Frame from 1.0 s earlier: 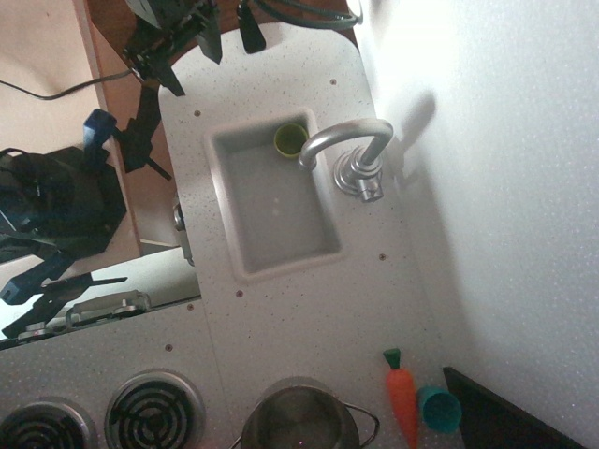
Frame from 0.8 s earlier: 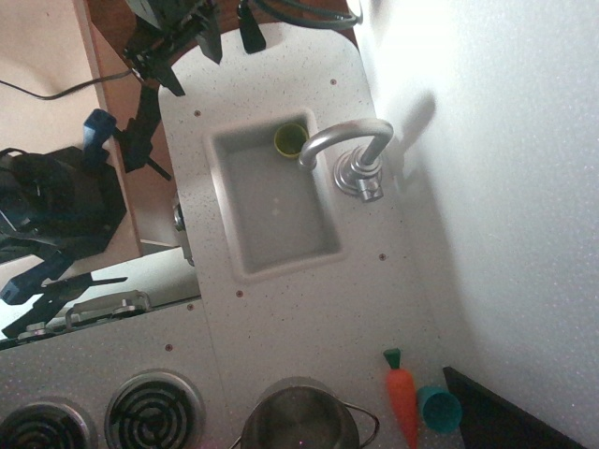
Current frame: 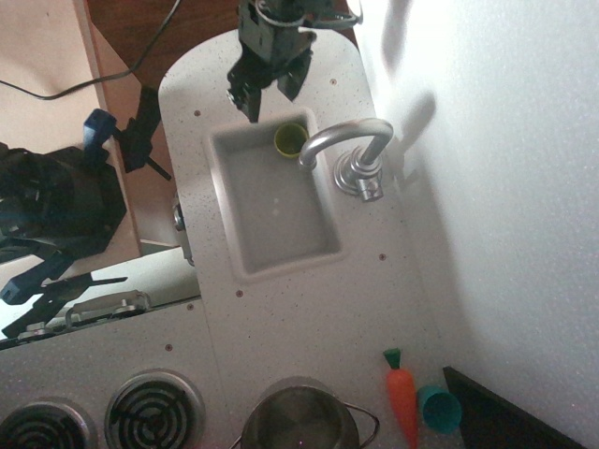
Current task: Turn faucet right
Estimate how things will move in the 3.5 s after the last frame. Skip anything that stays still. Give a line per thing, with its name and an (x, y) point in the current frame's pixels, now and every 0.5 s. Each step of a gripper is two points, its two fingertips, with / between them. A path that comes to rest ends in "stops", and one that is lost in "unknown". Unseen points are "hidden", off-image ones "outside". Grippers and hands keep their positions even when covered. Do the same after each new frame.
silver curved faucet: (348, 142) (348, 142) (348, 142) (354, 152) (359, 161) (369, 171) stops
black robot gripper: (254, 123)/(291, 101) (226, 147)/(268, 119) (267, 133)/(303, 110) (289, 168)/(324, 138) (311, 203)/(344, 166) (280, 247)/(328, 210) (246, 265)/(292, 229) (225, 275)/(273, 240)

